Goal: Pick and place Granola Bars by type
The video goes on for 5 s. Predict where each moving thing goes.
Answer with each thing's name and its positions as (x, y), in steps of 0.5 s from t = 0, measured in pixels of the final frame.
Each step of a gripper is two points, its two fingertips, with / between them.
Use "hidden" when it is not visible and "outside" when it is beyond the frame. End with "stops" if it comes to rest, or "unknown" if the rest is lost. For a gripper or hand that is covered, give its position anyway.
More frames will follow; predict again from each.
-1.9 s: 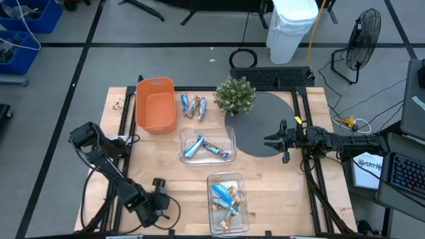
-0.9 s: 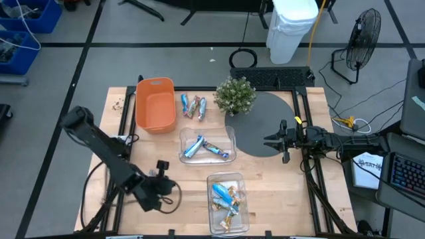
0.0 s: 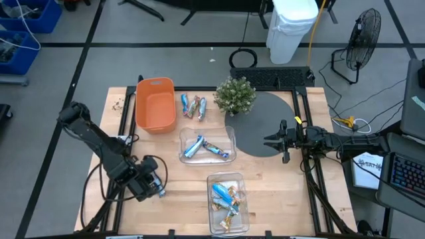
blue and silver granola bar: (157, 185) (157, 185) (157, 185) (157, 185) (157, 185) (157, 185) (157, 186) (155, 187) (153, 188) stops
robot's left gripper: (149, 175)/(151, 178) (144, 173)/(147, 174) (155, 178)/(158, 180) (159, 173)/(162, 175) (153, 173)/(163, 176) (145, 175)/(156, 176) (147, 175)/(156, 176) (147, 179)/(156, 180) (147, 180)/(154, 181) (150, 180)/(151, 180) (154, 178)/(155, 179)

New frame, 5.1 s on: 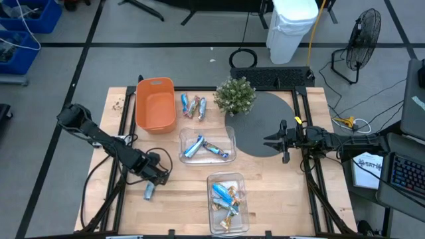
blue and silver granola bar: (151, 188) (155, 183) (158, 175) (161, 150) (162, 131) (167, 128) (174, 129) (184, 133) (194, 136) (199, 138) (200, 138)
robot's left gripper: (155, 178)/(155, 178) (162, 173)/(162, 173) (171, 164)/(171, 164) (168, 142)/(168, 142) (163, 117)/(163, 118) (170, 112)/(171, 112) (178, 126)/(178, 127) (185, 140)/(185, 141) (199, 139)/(199, 140) (202, 136)/(202, 137) (203, 133)/(202, 139)

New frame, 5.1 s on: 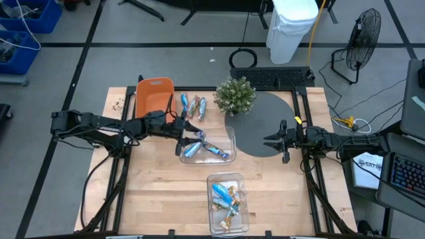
blue and silver granola bar: (201, 138) (206, 150) stops
robot's left gripper: (203, 132)/(202, 140) (203, 129)/(202, 143) (192, 84)/(198, 94) (180, 91)/(186, 94) (182, 101)/(188, 106) (178, 105)/(185, 109) stops

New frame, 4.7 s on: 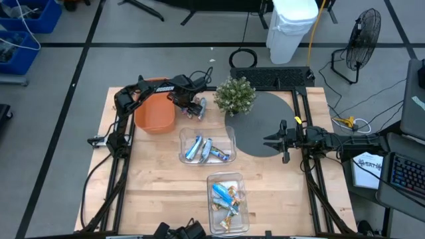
blue granola bar: (185, 104) (185, 103) (186, 102) (190, 92) (181, 86) (163, 91) (151, 101) (150, 108) (154, 114) (157, 118) (158, 119)
robot's left gripper: (180, 107)/(187, 112) (181, 108)/(186, 111) (182, 106)/(182, 106) (187, 98)/(187, 98) (179, 96)/(179, 96) (162, 98)/(162, 99) (154, 107)/(155, 107) (150, 110)/(150, 110) (151, 112)/(152, 113) (149, 112)/(156, 115) (151, 113)/(160, 118)

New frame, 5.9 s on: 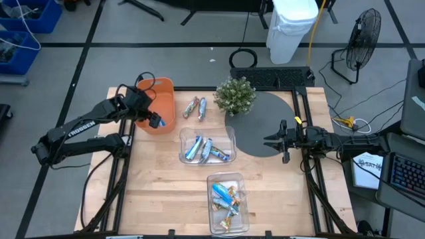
robot's left gripper: (152, 112)/(160, 118) (157, 109)/(165, 115) (167, 103)/(172, 111) (174, 106)/(176, 116) (178, 119)/(177, 128) (188, 119)/(189, 128) (193, 111)/(197, 117) (184, 106)/(190, 111) (185, 112)/(190, 117) (184, 113)/(190, 118) (186, 116)/(187, 117)

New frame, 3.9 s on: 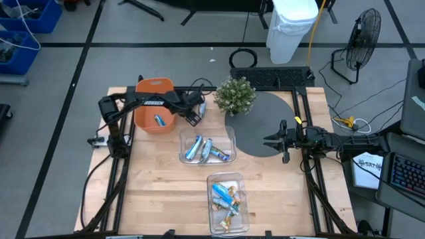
green and pink granola bar: hidden hidden hidden hidden (193, 97) (198, 101) (197, 115) (186, 121) (173, 117) (167, 106) (160, 95)
robot's left gripper: (185, 110)/(190, 115) (185, 112)/(190, 118) (185, 115)/(188, 118) (186, 111)/(187, 112) (188, 104)/(188, 105) (191, 103)/(192, 104) (191, 122)/(191, 123) (182, 127)/(182, 128) (175, 125)/(175, 126) (165, 107)/(165, 107) (155, 98)/(155, 98)

